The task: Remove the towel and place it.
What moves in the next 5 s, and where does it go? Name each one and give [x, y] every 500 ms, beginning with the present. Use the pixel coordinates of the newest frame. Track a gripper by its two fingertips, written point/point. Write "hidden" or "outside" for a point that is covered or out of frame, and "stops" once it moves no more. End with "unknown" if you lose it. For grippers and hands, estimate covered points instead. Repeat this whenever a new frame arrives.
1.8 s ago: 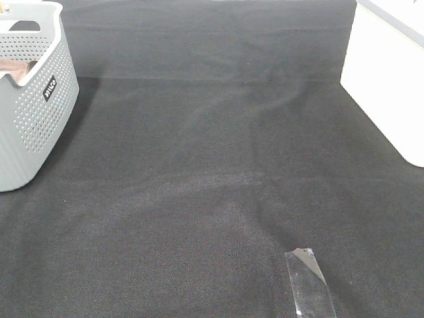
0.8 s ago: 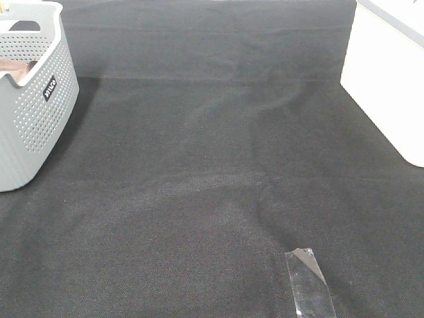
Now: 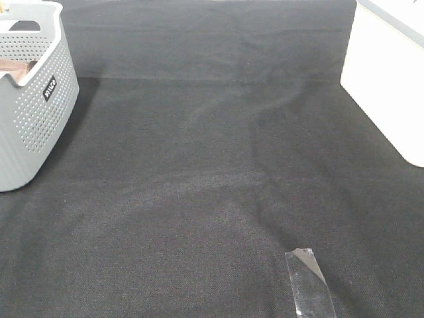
brown towel: [13, 70] [13, 70] [13, 70] [13, 70] [13, 70] [13, 70] [13, 70] [13, 70] [12, 63] [13, 49] [50, 37]

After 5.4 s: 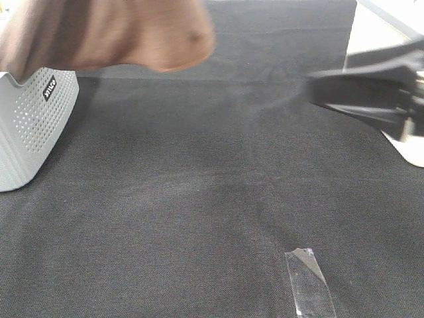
brown towel: [103, 32] [133, 46] [134, 46] [130, 51] [133, 53] [137, 55] [137, 57] [136, 58] [132, 55] [127, 52] [221, 65]
right gripper: [309, 89]/[346, 64] [262, 74]/[280, 55] [231, 59]/[244, 45] [202, 62]/[216, 49] [208, 56]/[222, 39] [214, 50]/[229, 30] [201, 67]/[217, 52] [183, 91]/[200, 81] outside outside outside

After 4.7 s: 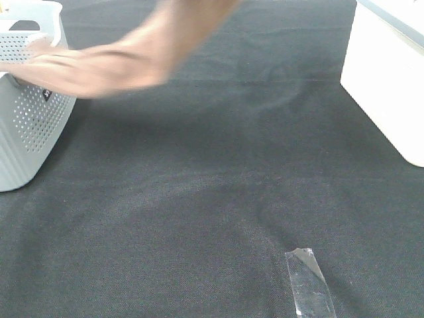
brown towel: [126, 50] [218, 60] [211, 48] [209, 42] [211, 44] [219, 45] [224, 46] [223, 45] [225, 43] [210, 68] [212, 106]
right gripper: outside outside outside outside outside outside outside outside outside [388, 11]/[386, 15] [411, 61]/[408, 66]

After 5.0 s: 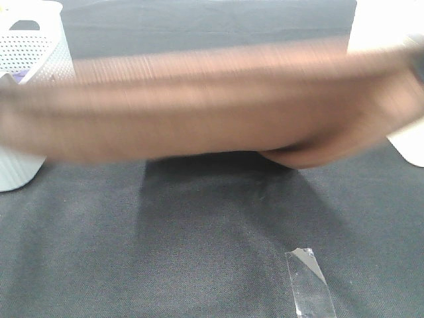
brown towel: [212, 106] [219, 190] [221, 220] [228, 229] stops
left gripper: outside [7, 272]/[4, 277] [17, 298]/[14, 304] outside outside outside outside outside [108, 137]/[63, 136] [121, 107]/[82, 109] [134, 114]/[100, 117]
right gripper: [411, 61]/[408, 66] outside [399, 276]/[401, 282] outside outside outside outside outside [348, 129]/[391, 132] [323, 111]/[362, 115] [308, 114]/[342, 119]

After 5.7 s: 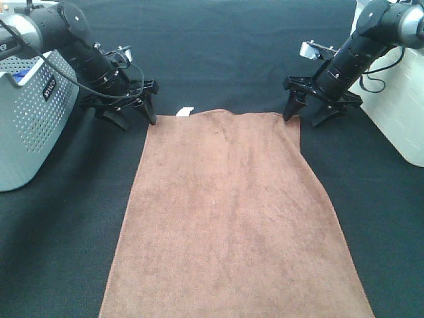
brown towel: [231, 227] [231, 227] [231, 228] [230, 225] [229, 210] [228, 199] [228, 199] [228, 204] [229, 207] stops
left gripper: [154, 124]/[126, 129] [173, 129]/[150, 133] [162, 134]/[159, 134] [160, 126]/[157, 126] [157, 93]/[154, 93] [157, 67]/[153, 67] [155, 64]/[152, 65] [156, 73]/[152, 74] [158, 83]/[155, 84] stops
right gripper: [286, 120]/[314, 126] [271, 119]/[295, 122] [281, 123]/[285, 123] [280, 115]/[283, 115] [275, 78]/[278, 78] [276, 55]/[279, 56] [275, 60]/[279, 60] [274, 74]/[277, 74] [271, 83]/[274, 84] [268, 87]/[272, 88] [271, 86]/[274, 88]

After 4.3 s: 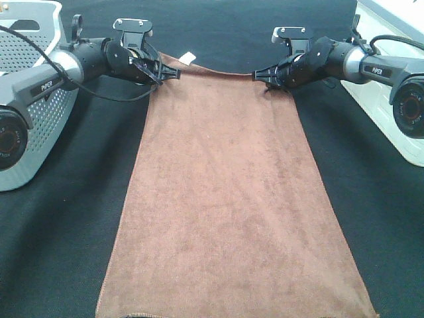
left gripper: [160, 85]/[156, 86] [160, 86]/[156, 86] [160, 86]/[156, 87] [160, 86]/[156, 87] [160, 86]/[156, 87] [162, 85]/[154, 86] [165, 82]/[151, 82] [162, 35]/[148, 31] outside outside outside
right gripper: [268, 87]/[271, 88] [270, 86]/[273, 88] [274, 86]/[277, 87] [285, 84]/[288, 86] [291, 83]/[294, 84] [288, 83]/[296, 86] [286, 68]/[301, 71] [298, 15]/[327, 15] outside outside outside

